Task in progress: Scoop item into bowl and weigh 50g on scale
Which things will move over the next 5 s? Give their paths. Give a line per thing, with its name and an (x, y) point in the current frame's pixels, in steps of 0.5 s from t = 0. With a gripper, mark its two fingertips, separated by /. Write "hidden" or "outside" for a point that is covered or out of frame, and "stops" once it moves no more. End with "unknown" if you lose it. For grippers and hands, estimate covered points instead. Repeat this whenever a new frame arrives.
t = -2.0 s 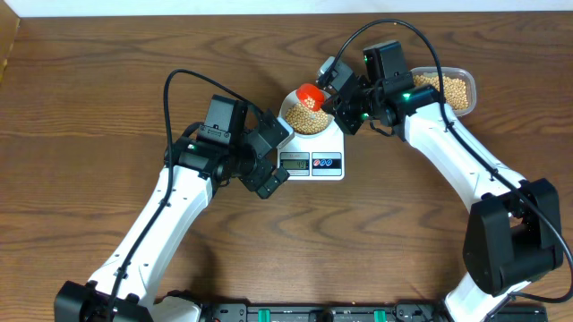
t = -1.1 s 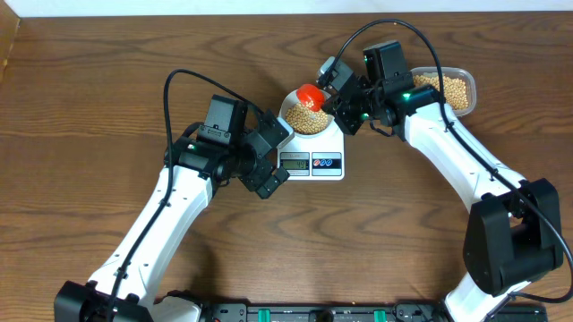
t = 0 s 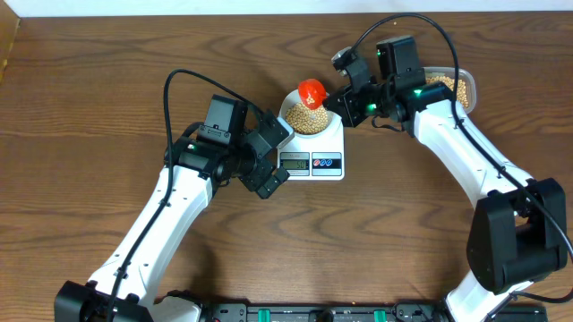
red measuring scoop: (317, 96) (318, 92) (316, 87) (356, 75) (414, 70) (448, 76) (467, 80) (478, 84) hidden hidden hidden
robot's right gripper: (325, 102)/(325, 102) (326, 99)/(326, 99) (325, 94)/(325, 94) (370, 74)/(370, 74) (424, 78)/(424, 78) (450, 83)/(450, 83) (468, 86)/(468, 86) (468, 90)/(468, 90) (465, 89)/(465, 89) (462, 93)/(462, 93) (447, 97)/(447, 97)

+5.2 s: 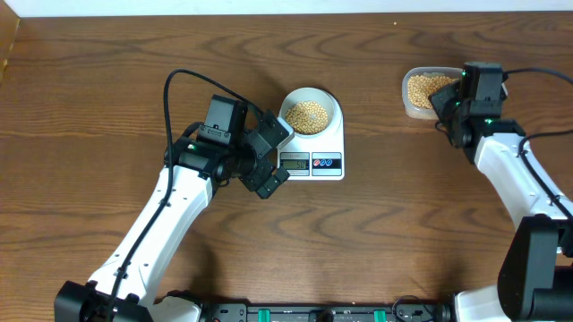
robot's right gripper: (443, 99)/(443, 99) (429, 86)/(444, 122) (419, 95)/(443, 125) (417, 105)/(444, 134) (424, 105)/(455, 133) (426, 110)/(467, 128) (434, 110)/(483, 118) (435, 111)/(484, 120) (435, 117)/(484, 125) stops

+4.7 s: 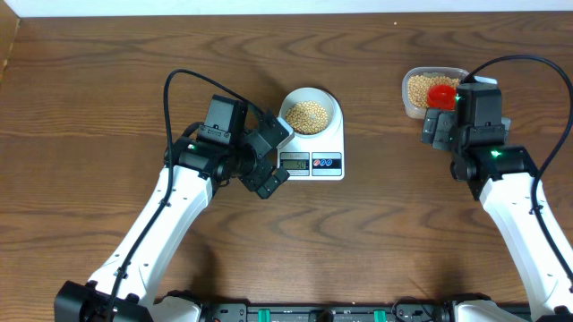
robot's left gripper: (259, 145)/(286, 177) (259, 145)/(286, 177) (259, 145)/(286, 177) (259, 147)/(286, 178) (258, 148)/(286, 179) (258, 150)/(285, 181) (258, 150)/(285, 181) (254, 153)/(291, 170) (262, 165)/(302, 179) (262, 165)/(303, 174) (272, 168)/(312, 181)

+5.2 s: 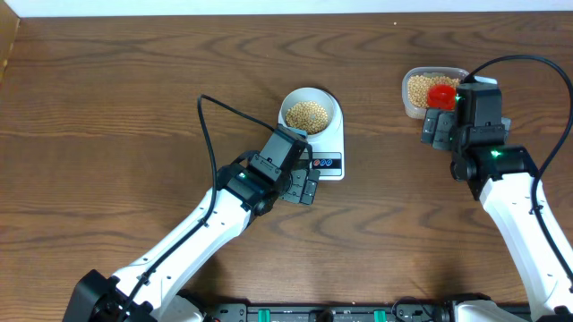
robot's left gripper: (272, 167)/(312, 181) (274, 162)/(315, 175) (273, 165)/(313, 178) (268, 154)/(310, 171) (221, 136)/(270, 150) (177, 147)/(229, 154) (159, 167)/(209, 168) (159, 177)/(207, 175) (160, 184)/(205, 180) stops

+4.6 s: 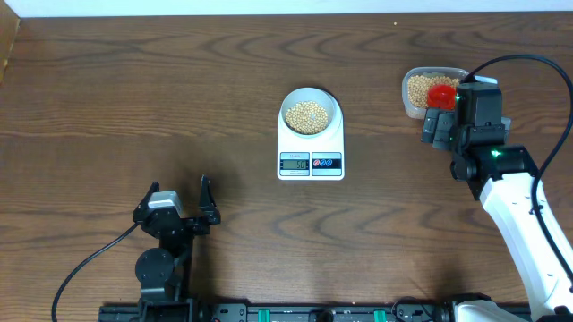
robot's right gripper: (435, 117)/(484, 124) (435, 117)/(484, 124) (435, 117)/(484, 124) (435, 116)/(485, 124) (443, 119)/(493, 131) (449, 152)/(497, 165) (446, 167)/(494, 179) (444, 174)/(494, 182) (431, 178)/(483, 178) stops

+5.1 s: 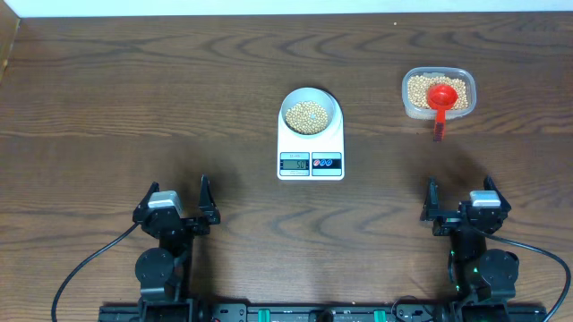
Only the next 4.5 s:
robot's left gripper: (158, 184)/(204, 179) (158, 184)/(204, 179) (158, 184)/(204, 179) (161, 183)/(207, 180) (174, 181)/(219, 182) stops

